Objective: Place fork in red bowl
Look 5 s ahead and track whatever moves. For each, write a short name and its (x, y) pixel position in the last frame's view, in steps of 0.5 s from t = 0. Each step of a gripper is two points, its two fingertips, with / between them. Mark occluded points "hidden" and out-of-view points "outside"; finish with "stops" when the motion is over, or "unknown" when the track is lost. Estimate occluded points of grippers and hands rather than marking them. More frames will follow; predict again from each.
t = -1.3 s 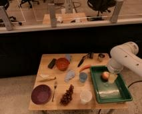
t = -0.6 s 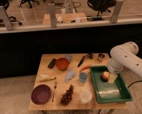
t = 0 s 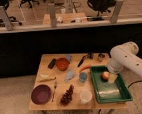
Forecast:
robot's right gripper: (110, 83)/(106, 67) (110, 83)/(106, 67) (110, 83)/(106, 67) (106, 82)/(103, 66) (94, 80)/(94, 65) (83, 81)/(82, 66) (83, 81)/(82, 66) (81, 83)/(83, 69) (75, 83)/(77, 70) (69, 84)/(70, 72) (66, 86)/(66, 74)

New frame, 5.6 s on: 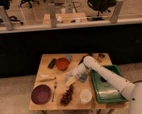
metal fork: (55, 90) (55, 90) (55, 90) (55, 90) (55, 90) (55, 90) (55, 90) (54, 96) (54, 96) (57, 87) (60, 78)
robot's right gripper: (65, 86)/(65, 74) (63, 87)/(62, 76) (59, 89)/(58, 77) (58, 90)/(57, 78) (57, 90)/(57, 78) (55, 91)/(54, 79) (54, 91)/(54, 81) (54, 87)/(54, 84) (55, 85)/(55, 84) (58, 79)/(58, 78) (62, 69)/(62, 68)

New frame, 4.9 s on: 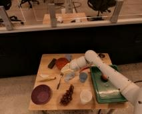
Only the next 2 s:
metal fork: (60, 80) (60, 71) (60, 62) (63, 61) (65, 61)
robot's right gripper: (62, 71)/(62, 70) (61, 62)/(61, 61) (63, 54)/(63, 53) (69, 52)/(69, 50) (68, 57)/(71, 50)

